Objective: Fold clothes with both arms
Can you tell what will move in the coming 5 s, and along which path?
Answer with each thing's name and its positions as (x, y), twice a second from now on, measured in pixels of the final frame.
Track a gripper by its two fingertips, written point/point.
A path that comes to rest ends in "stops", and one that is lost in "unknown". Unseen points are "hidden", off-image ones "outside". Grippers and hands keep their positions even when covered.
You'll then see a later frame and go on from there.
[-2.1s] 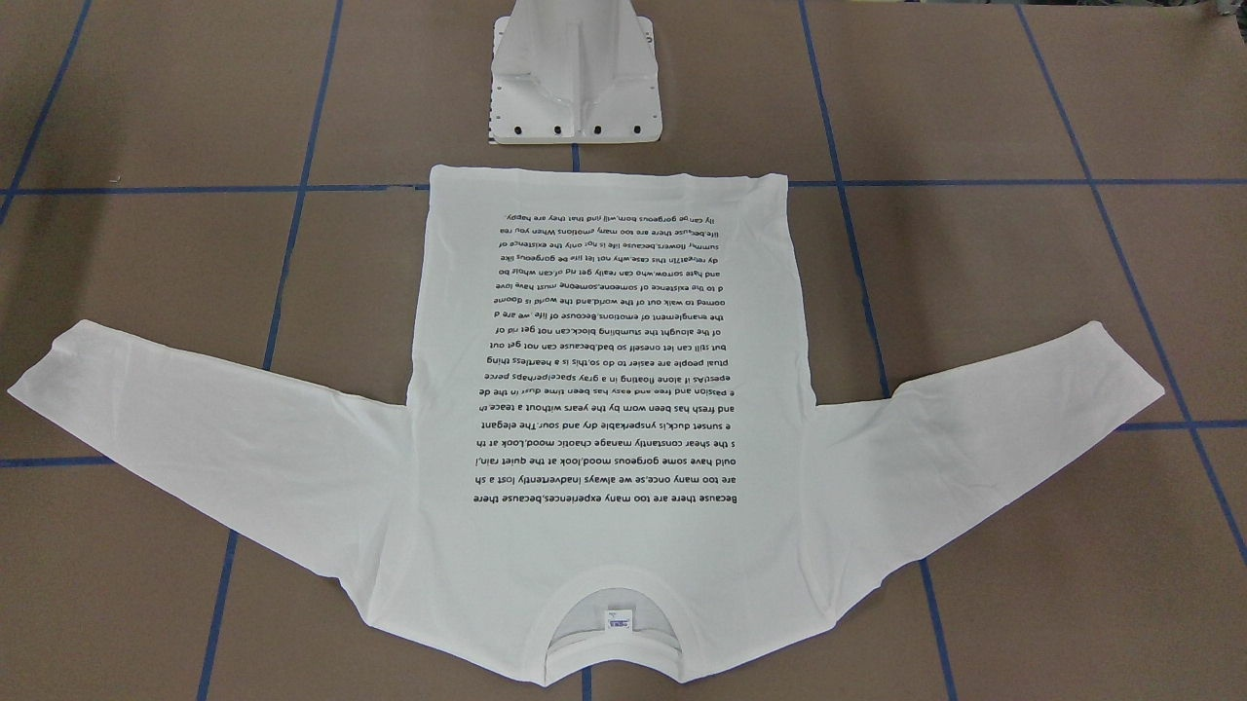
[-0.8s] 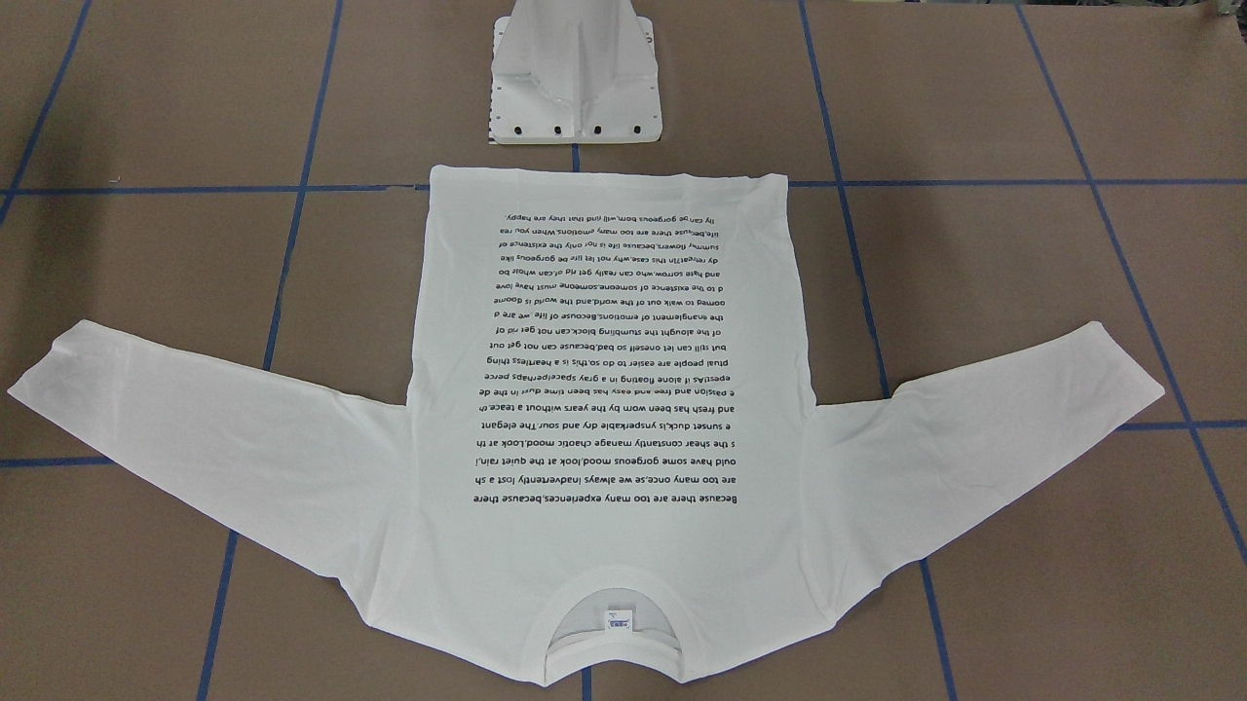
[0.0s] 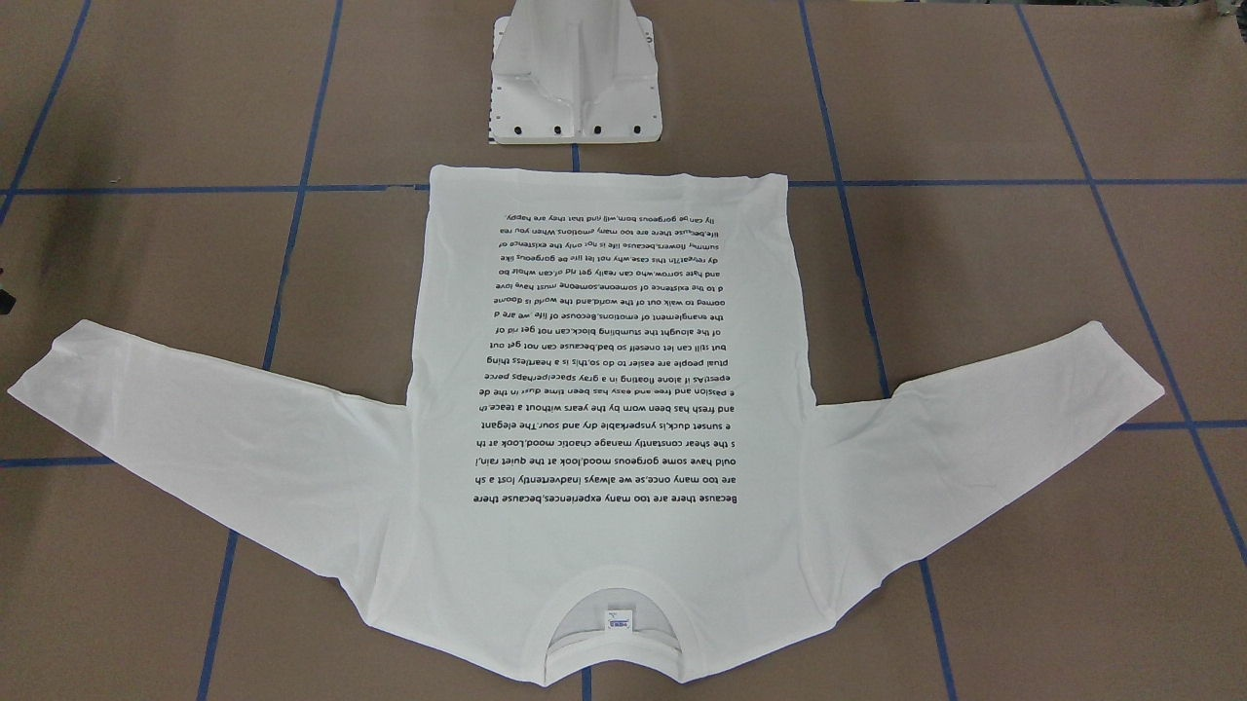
white long-sleeve shirt with black text: (596, 421) (596, 421) (596, 421) (596, 421) (596, 421) (596, 421) (594, 421) (597, 419) (610, 420) (640, 422) (666, 425)
robot's right gripper: (10, 310)/outside (82, 345)/(15, 342) (80, 348)/(23, 346) (83, 343)/(44, 342) (80, 344)/(48, 343) (71, 348)/(68, 348) (58, 346)/(57, 346) (84, 316)/(83, 317) (221, 297)/(220, 297) (411, 229)/(410, 230) (585, 260)/(583, 260)

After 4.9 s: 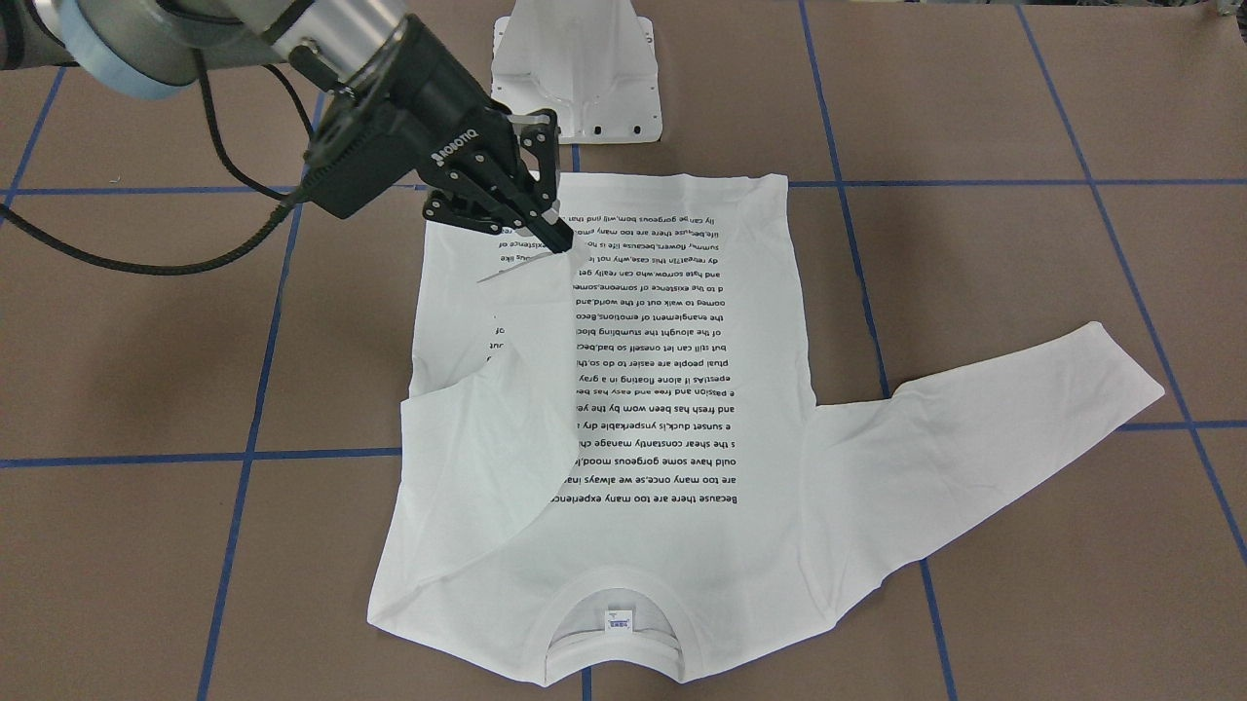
robot's right gripper: (569, 248)/(568, 249) (679, 373)/(677, 373) (707, 386)/(705, 386) (733, 336)/(732, 337) (728, 304)/(726, 304) (734, 302)/(730, 303) (782, 280)/(725, 302) (752, 319)/(685, 335) (730, 348)/(668, 358) (708, 360)/(682, 364) (700, 360)/(698, 360)

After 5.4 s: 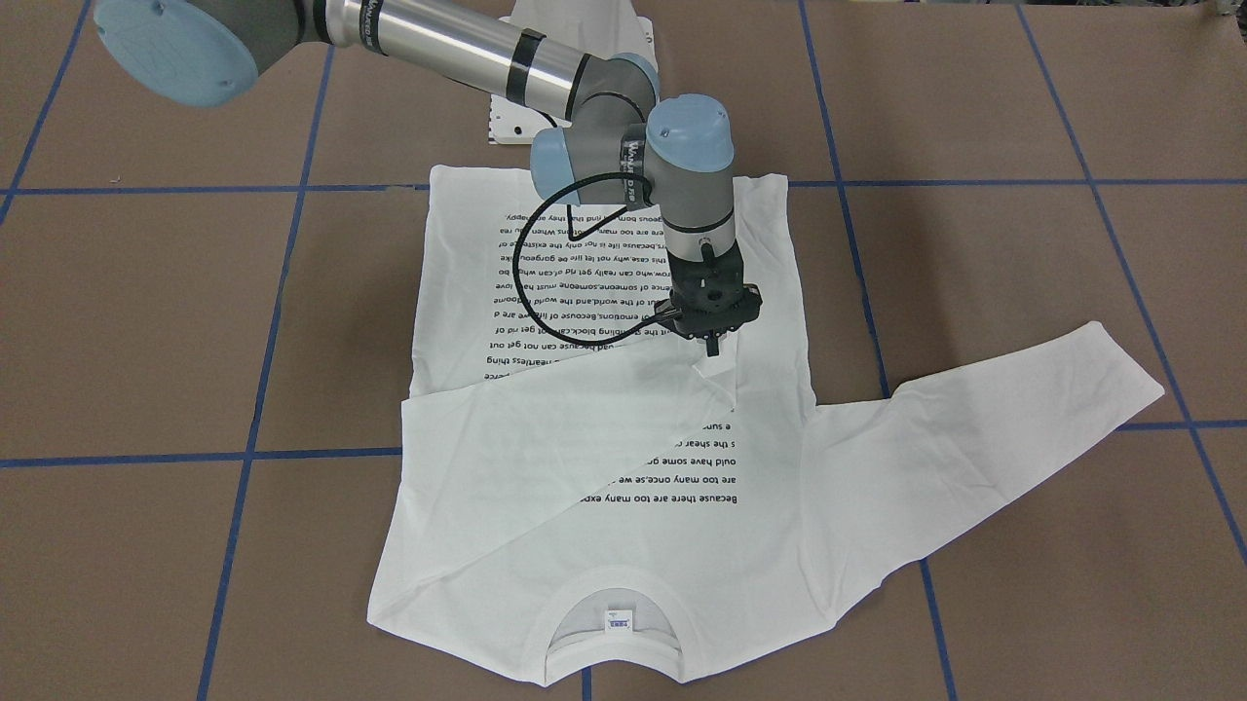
robot's left gripper: outside outside outside outside outside outside outside outside outside/(1245, 347) (1217, 353)/(1164, 357) (1160, 363)/(1116, 376)
robot's right gripper: (712, 353)/(712, 353) (725, 347)/(725, 347) (733, 348)/(697, 351) (769, 347)/(709, 343) (762, 352)/(703, 347) (776, 355)/(718, 354) (818, 347)/(756, 354) (841, 329)/(771, 337) (819, 305)/(740, 305) (726, 309)/(642, 308) (623, 315)/(537, 318)

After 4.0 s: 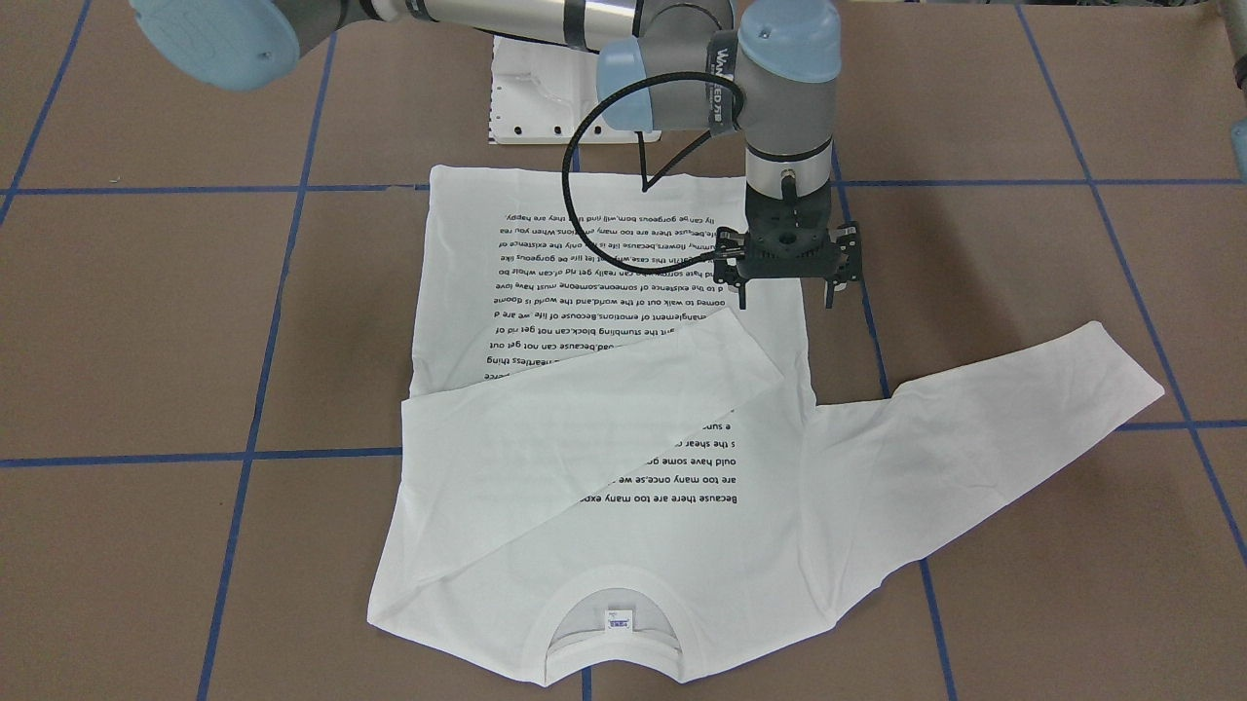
robot's left gripper: outside (1225, 353)/(1171, 355) (1161, 363)/(1117, 375) (1160, 367)/(1121, 380) (1160, 370)/(1127, 382) (1160, 370)/(1129, 382) (1160, 371)/(1130, 382) (1157, 370)/(1126, 381) (1151, 372)/(1126, 381) (1139, 377)/(1133, 379) (1132, 378)/(1131, 379)
robot's right gripper: (824, 305)/(746, 306) (740, 308)/(656, 306) (627, 315)/(541, 318) (614, 314)/(528, 318) (613, 315)/(527, 318) (611, 316)/(526, 319) (611, 315)/(526, 319) (611, 315)/(526, 319) (611, 315)/(526, 318) (609, 313)/(524, 317) (598, 311)/(514, 315)

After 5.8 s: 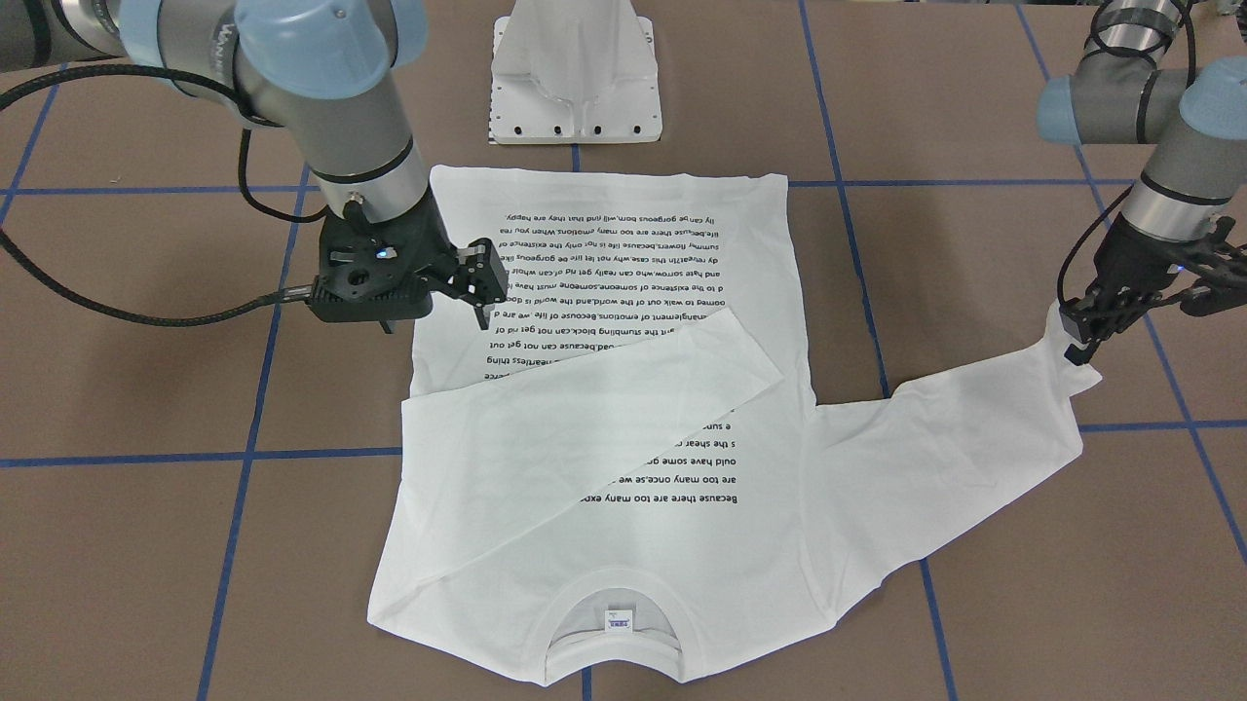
white long-sleeve shirt with black text: (659, 426) (645, 426) (632, 426) (622, 425) (611, 423) stops
robot's left gripper: (1075, 363)/(1074, 363) (996, 345)/(995, 346) (911, 313)/(910, 313) (807, 245)/(806, 245) (756, 220)/(755, 220) (653, 280)/(652, 280) (568, 334)/(567, 335) (504, 356)/(503, 356) (471, 364)/(470, 365) (462, 363)/(460, 364) (436, 356)/(418, 361)
robot's right gripper: (485, 324)/(399, 328) (367, 323)/(279, 328) (300, 294)/(214, 301) (284, 291)/(198, 297) (282, 297)/(197, 302) (284, 298)/(199, 303) (283, 298)/(197, 303) (265, 299)/(179, 302) (246, 300)/(162, 304) stops

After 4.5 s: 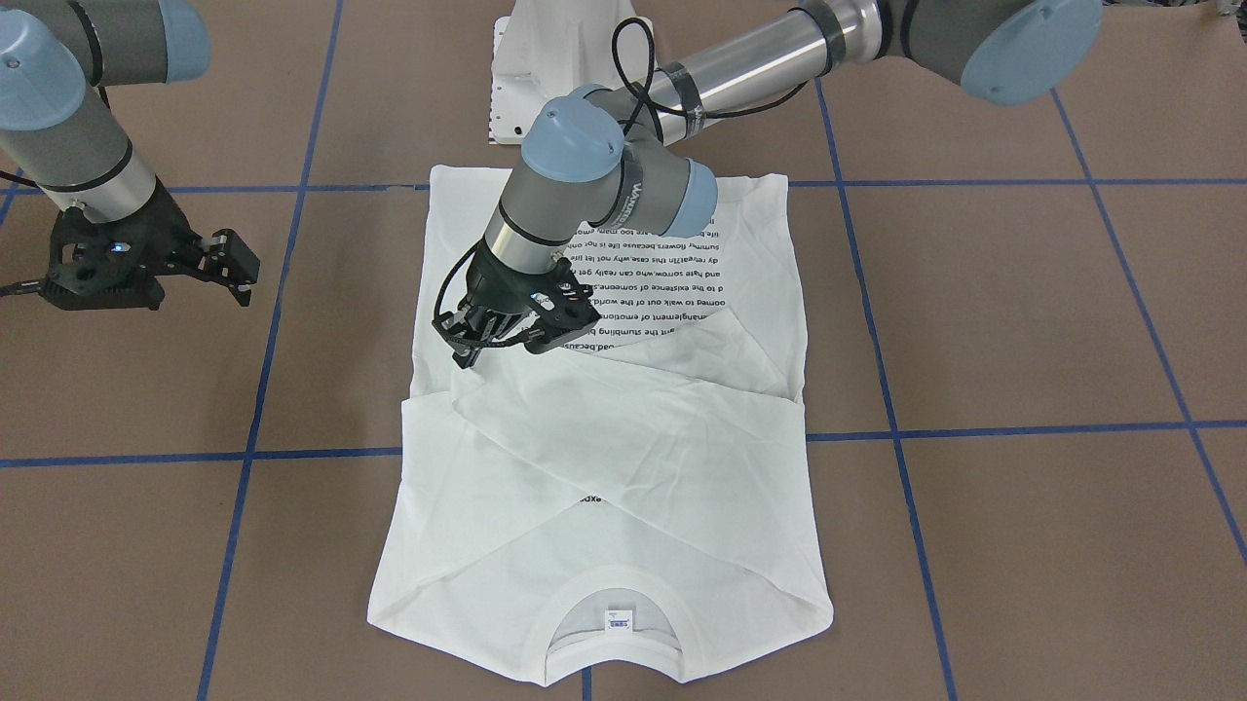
robot's left gripper: (461, 363)/(460, 364) (435, 356)/(416, 361) (492, 340)/(430, 351) (620, 293)/(554, 292) (713, 242)/(647, 230) (771, 242)/(706, 233) stops
robot's right gripper: (245, 301)/(162, 304) (247, 301)/(164, 305) (261, 302)/(179, 305) (344, 282)/(271, 281) (406, 240)/(338, 239) (431, 220)/(366, 220) (467, 178)/(407, 178) (468, 171)/(416, 169) (461, 181)/(414, 179) (456, 185)/(420, 182) (447, 182)/(433, 181)

